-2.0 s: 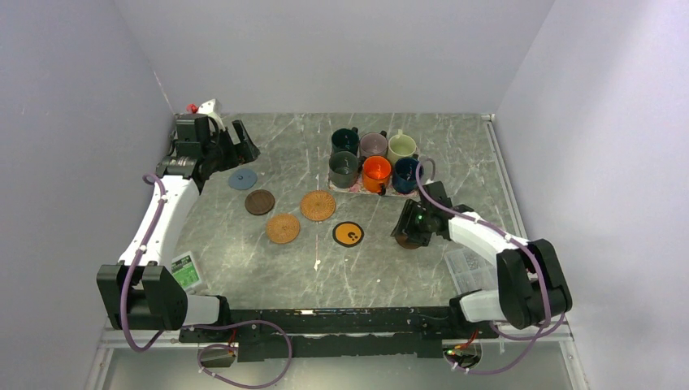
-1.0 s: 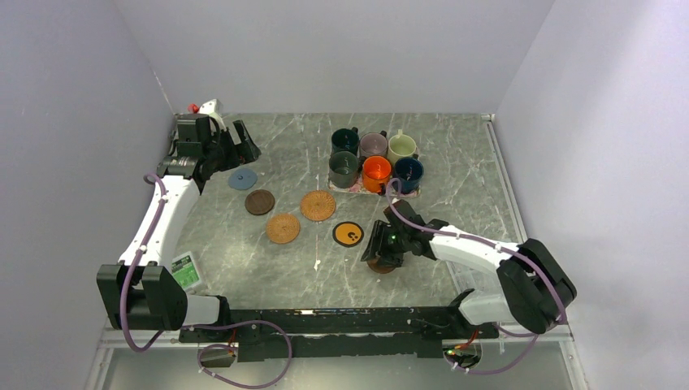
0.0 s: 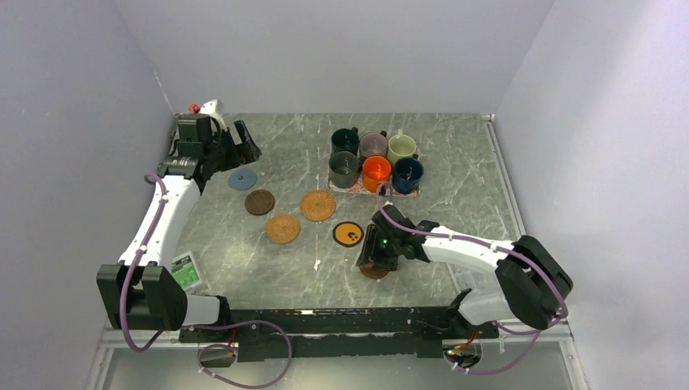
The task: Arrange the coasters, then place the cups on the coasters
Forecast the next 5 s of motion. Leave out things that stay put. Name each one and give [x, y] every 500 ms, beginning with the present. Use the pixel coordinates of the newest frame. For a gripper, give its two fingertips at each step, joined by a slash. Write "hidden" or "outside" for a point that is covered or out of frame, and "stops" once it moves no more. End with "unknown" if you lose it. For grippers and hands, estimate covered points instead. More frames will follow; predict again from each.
navy blue mug: [407, 175] [407, 175] [407, 175] [407, 175] [407, 175] [407, 176] [409, 176] [375, 187] [338, 190] [320, 192] [318, 194]
robot's right gripper: [359, 263]/[374, 268] [367, 253]/[383, 256] [409, 200]/[426, 205] [409, 186]/[428, 189] [416, 171]/[431, 174] [421, 177]/[423, 178] [432, 168]/[434, 168] [387, 187]/[389, 187] [347, 194]/[349, 195] [334, 194]/[336, 194] [333, 193]/[335, 193]

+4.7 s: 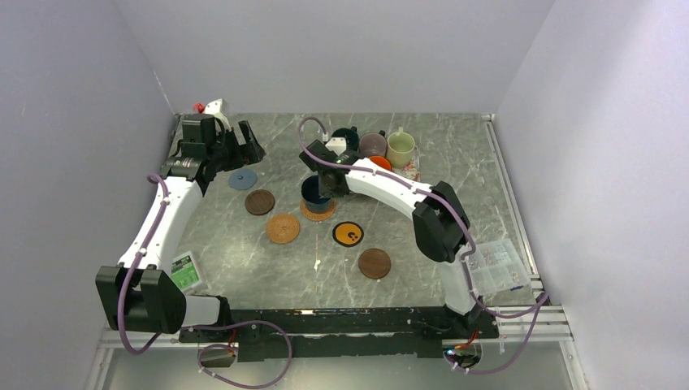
robot's right gripper: [332, 194]/[334, 194] [334, 194]/[336, 194] [333, 196]/[335, 196] [325, 195]/[335, 194] [322, 187]/[338, 186] [356, 192]/[373, 192] [363, 188]/[377, 189] [369, 190]/[381, 191] [389, 180]/[399, 180] [390, 184]/[401, 185] [387, 171]/[401, 178]

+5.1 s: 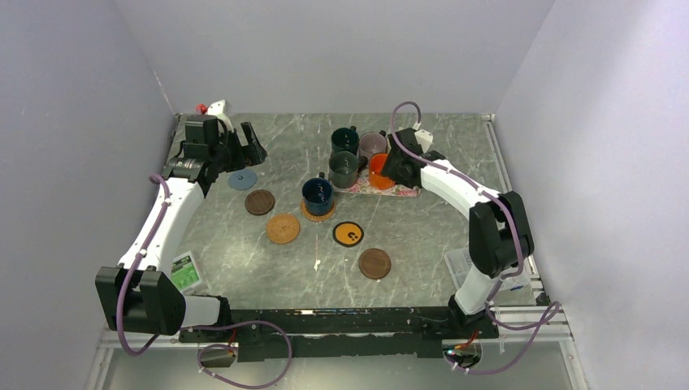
orange mug: [383, 171] [382, 175] [386, 175] [387, 175] [385, 175] [391, 175] [387, 185] [359, 216] [352, 221] stops
robot's right gripper: [387, 173]/[402, 180] [392, 176]/[398, 178] [400, 171]/[404, 171] [394, 174]/[402, 176] [398, 177]/[399, 177] [404, 172]/[406, 172] [400, 180]/[402, 180] [368, 208]/[370, 207] [362, 214]/[364, 213] stops

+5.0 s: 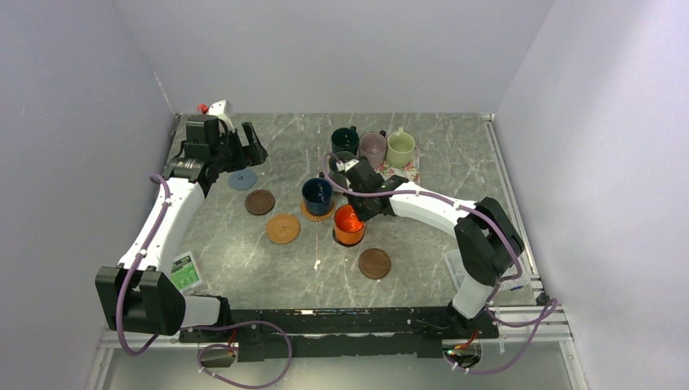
light green mug: [401, 148] [401, 148] [401, 148] [401, 148] [401, 148] [401, 149] [402, 151] [407, 150] [402, 167] [387, 203] [384, 233]
robot's right gripper: [360, 216]/[361, 215] [359, 215]/[360, 214] [351, 216]/[364, 209] [353, 198]/[375, 187] [392, 154]/[418, 151] [406, 145]/[423, 145] [413, 146]/[415, 146] [423, 155]/[424, 155] [415, 160]/[416, 160] [398, 197]/[399, 196] [400, 229]/[401, 229]

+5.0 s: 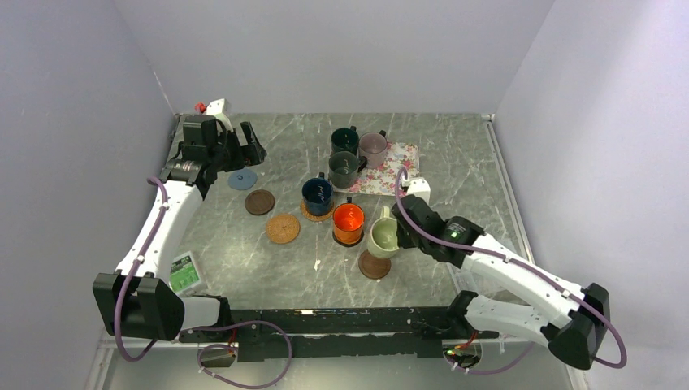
light green mug: [384, 236] [378, 249] [376, 252] stops
robot's right gripper: [401, 232]/[402, 232] [394, 242]/[395, 242] [391, 245]/[392, 244] [390, 245]/[391, 245] [391, 246]/[392, 246] [391, 247]/[392, 247] [389, 248]/[394, 247] [382, 238]/[406, 233] [376, 188]/[402, 184] [368, 151]/[389, 148] [383, 142]/[399, 141]

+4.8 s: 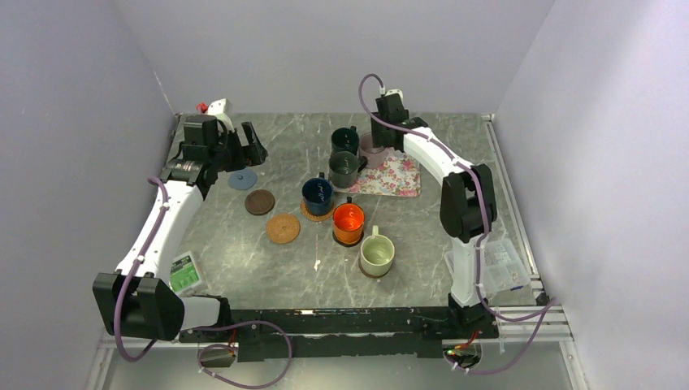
mauve mug: [372, 149] [380, 149] [395, 155] [396, 147] [343, 186] [297, 217] [284, 228] [284, 228] [283, 223] stops
robot's left gripper: [239, 158]/[266, 152] [240, 159]/[267, 153] [240, 159]/[268, 153] [246, 157]/[273, 152] [236, 153]/[263, 148] [193, 154]/[220, 141] stops
robot's right gripper: [380, 142]/[398, 140] [387, 146]/[392, 146] [406, 150]/[408, 150] [408, 139]/[409, 138] [349, 170]/[350, 169] [294, 202]/[294, 201] [279, 213]/[279, 212] [278, 215]/[278, 214] [277, 212]/[277, 211] [274, 209]/[274, 206] [273, 205]/[271, 192]

